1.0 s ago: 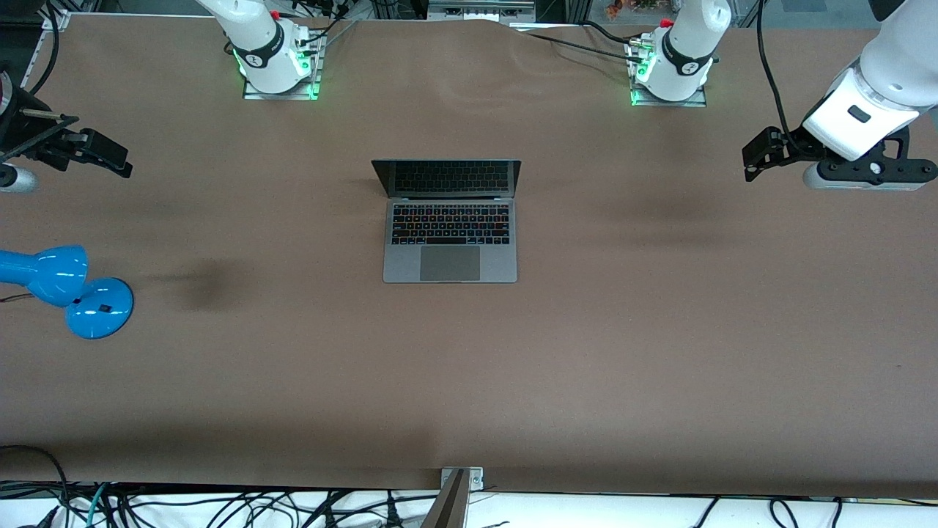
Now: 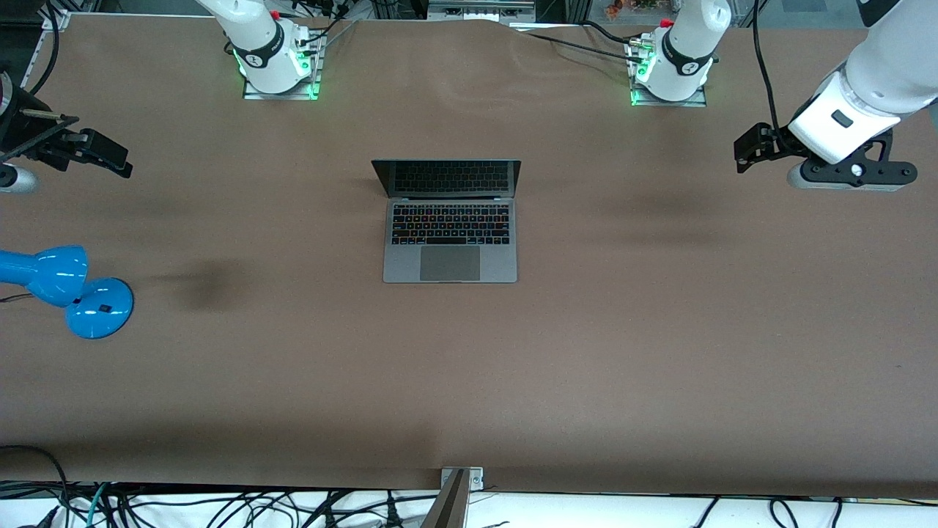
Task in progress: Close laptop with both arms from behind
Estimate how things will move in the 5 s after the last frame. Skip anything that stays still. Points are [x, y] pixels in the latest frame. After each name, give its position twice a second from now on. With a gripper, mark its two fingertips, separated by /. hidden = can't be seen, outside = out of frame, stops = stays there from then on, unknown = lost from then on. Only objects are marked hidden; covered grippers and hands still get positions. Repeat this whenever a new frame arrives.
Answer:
grey laptop: [448, 220] [448, 220] [448, 220] [448, 220] [448, 220] [448, 220] [448, 222] [448, 224] [448, 226] [449, 235] [450, 239]
robot's left gripper: [740, 168]/[800, 170] [700, 159]/[757, 160] [633, 138]/[688, 136] [576, 114]/[628, 107] [520, 101]/[567, 92] [495, 110]/[537, 101] [496, 118]/[521, 113] [508, 132]/[509, 132] [507, 156]/[507, 156] [509, 183]/[509, 183] [515, 206]/[516, 206]
robot's right gripper: [69, 166]/[127, 173] [69, 166]/[127, 173] [69, 166]/[128, 172] [103, 174]/[160, 176] [229, 174]/[278, 166] [303, 135]/[331, 133] [363, 129]/[363, 129] [387, 150]/[388, 150] [392, 166]/[393, 166] [397, 189]/[397, 189] [398, 212]/[399, 211]

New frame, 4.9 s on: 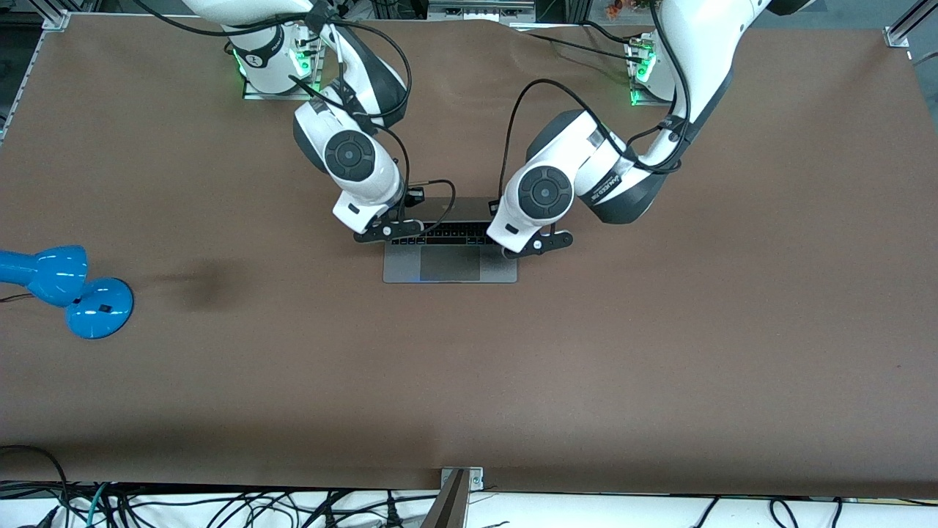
robot's left gripper: [516, 204]/[516, 204] [511, 221]/[511, 221] [511, 240]/[511, 240] [506, 248]/[507, 248] [506, 250]/[506, 250] [499, 258]/[514, 253] [529, 238]/[573, 228] [619, 188]/[671, 183] [683, 153]/[736, 149] [737, 145]/[792, 145] [745, 147]/[803, 145]
robot's right gripper: [399, 208]/[399, 208] [397, 228]/[397, 228] [396, 248]/[396, 248] [397, 252]/[397, 252] [384, 266]/[400, 264] [332, 262]/[374, 260] [269, 254]/[314, 253] [200, 248]/[249, 252] [93, 199]/[149, 212] [32, 141]/[93, 152] [48, 152]/[107, 163]

